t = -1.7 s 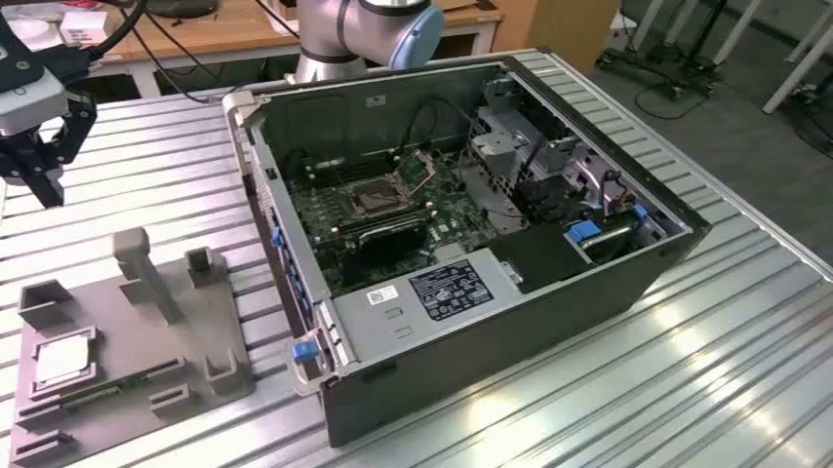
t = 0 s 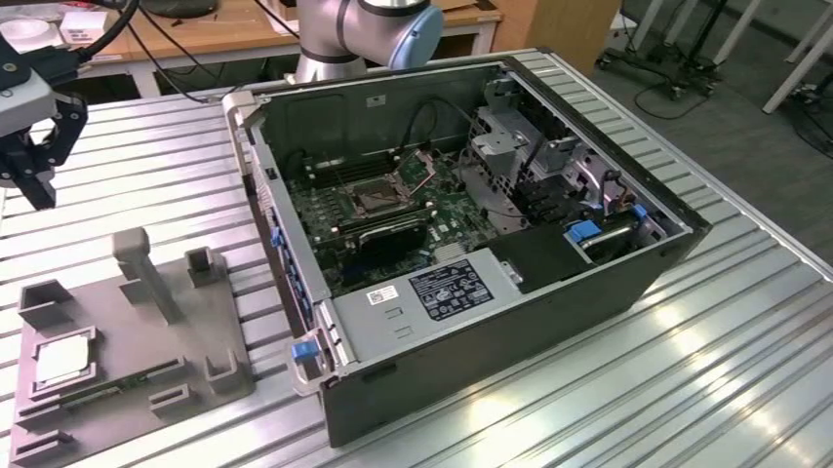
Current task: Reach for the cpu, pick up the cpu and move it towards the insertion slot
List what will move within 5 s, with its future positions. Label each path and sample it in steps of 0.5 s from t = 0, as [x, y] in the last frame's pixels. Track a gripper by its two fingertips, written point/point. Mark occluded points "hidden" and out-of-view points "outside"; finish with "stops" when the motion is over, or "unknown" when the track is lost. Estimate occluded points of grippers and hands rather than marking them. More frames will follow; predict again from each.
robot gripper: [40, 208]/[51, 205] [38, 209]/[48, 206] [35, 209]/[46, 207] [29, 212]/[39, 209] [25, 213]/[35, 211] [25, 213]/[35, 211] [21, 214]/[32, 212] [17, 216]/[27, 213] [13, 217]/[23, 215] [8, 219]/[18, 216] [3, 220]/[14, 217]

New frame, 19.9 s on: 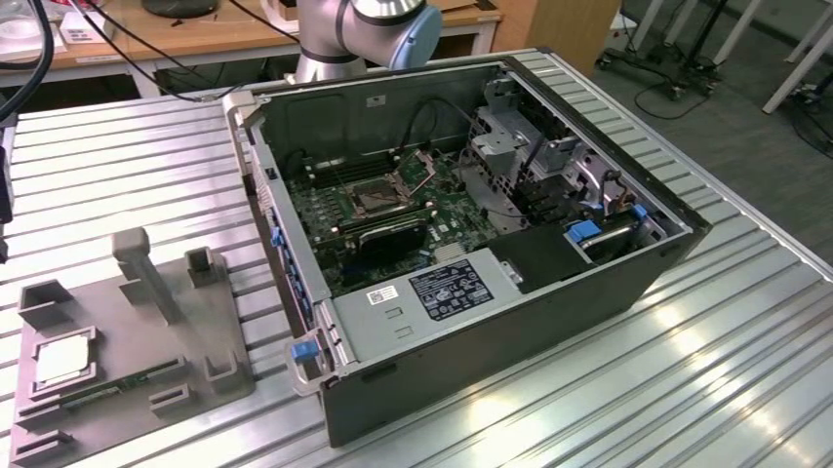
robot gripper: [0, 273]/[1, 261] [0, 273]/[1, 261] [0, 276]/[3, 265] [0, 285]/[8, 273] [0, 294]/[13, 281] stops

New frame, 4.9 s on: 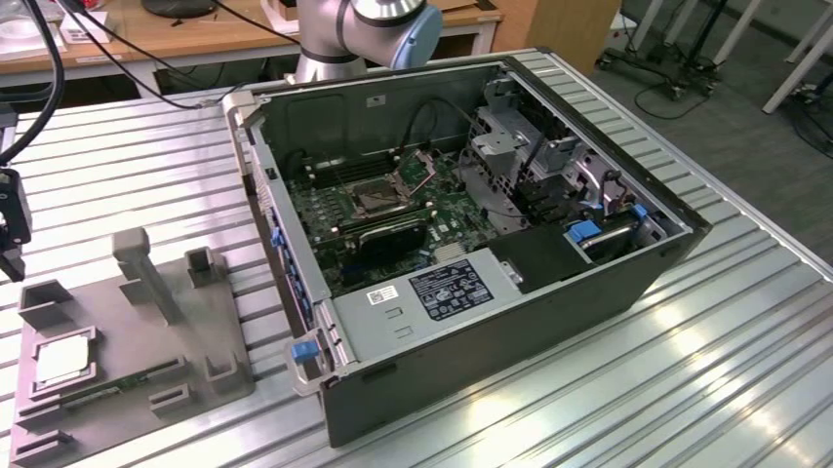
robot gripper: [0, 294]/[18, 279] [0, 296]/[20, 282] [0, 298]/[21, 284] [0, 300]/[23, 286] [0, 302]/[24, 288] [0, 303]/[25, 289] stops

